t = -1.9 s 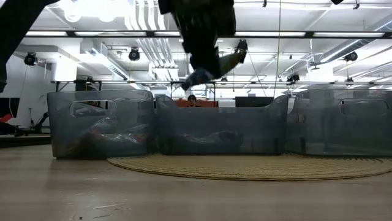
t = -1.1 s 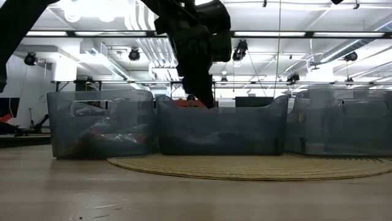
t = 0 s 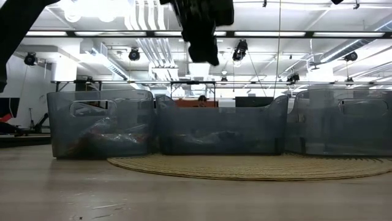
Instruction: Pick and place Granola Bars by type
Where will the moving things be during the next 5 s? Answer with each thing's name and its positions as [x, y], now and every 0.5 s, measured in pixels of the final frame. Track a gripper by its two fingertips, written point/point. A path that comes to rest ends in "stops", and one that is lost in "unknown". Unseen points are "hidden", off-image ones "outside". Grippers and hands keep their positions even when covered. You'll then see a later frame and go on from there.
robot's left gripper: [213, 60]/[213, 60] [220, 21]/[220, 21] outside [185, 9]/[185, 9] [167, 38]/[167, 38] [160, 55]/[162, 52] [150, 75]/[153, 72] [155, 95]/[155, 96] [152, 113]/[152, 114] [158, 118]/[158, 118] [158, 129]/[158, 129]

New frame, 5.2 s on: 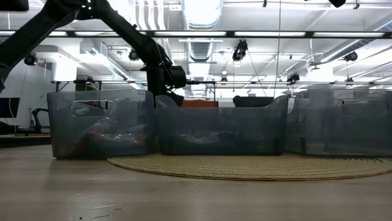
dark patterned granola bar: hidden hidden hidden hidden [176, 100] [198, 44] hidden hidden hidden hidden hidden
robot's left gripper: [159, 131]/[159, 132] [156, 139]/[156, 140] [155, 141]/[155, 142] [152, 141]/[152, 141] [164, 113]/[164, 114] [205, 43]/[205, 40] outside outside outside outside outside
robot's right gripper: outside outside outside outside outside [300, 3]/[300, 3] outside outside outside outside outside

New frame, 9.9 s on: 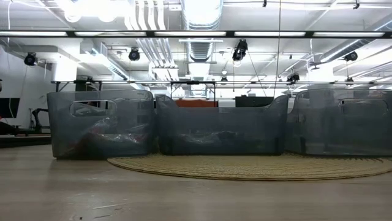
dark patterned granola bar: hidden hidden [213, 31] [207, 68] [217, 107] [221, 113] [222, 120] [223, 122] [221, 127] [218, 136] [218, 136]
robot's right gripper: outside outside [220, 41]/[220, 43] [222, 81]/[222, 83] [237, 121]/[237, 122] [242, 126]/[242, 127] [242, 124]/[241, 128] [242, 123]/[241, 129] [241, 114]/[241, 120] [241, 56]/[241, 67] outside/[259, 0]

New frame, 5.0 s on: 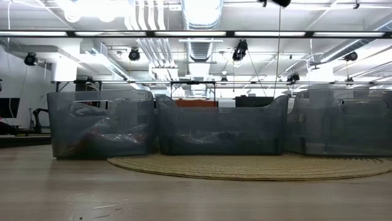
robot's left gripper: outside outside outside outside outside outside [141, 17]/[144, 11] [144, 44]/[147, 39] [124, 88]/[126, 85] [118, 116]/[120, 115] [119, 129]/[121, 129]
robot's right gripper: outside/[259, 0] outside outside outside outside outside outside stops

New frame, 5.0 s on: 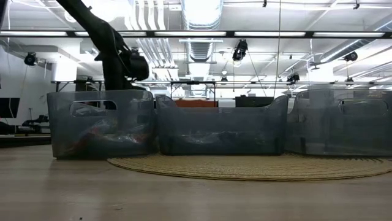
blue granola bar with red end: hidden hidden hidden hidden hidden [130, 98] [143, 63] [152, 33] [149, 22] [145, 21] [145, 24]
robot's left gripper: [119, 128]/[121, 128] [119, 137]/[121, 137] [119, 137]/[120, 137] [115, 137]/[116, 137] [116, 132]/[116, 132] [123, 102]/[123, 102] [143, 58]/[143, 58] [146, 33]/[146, 33] [142, 21]/[142, 21] [137, 23]/[137, 23] [134, 35]/[134, 35]

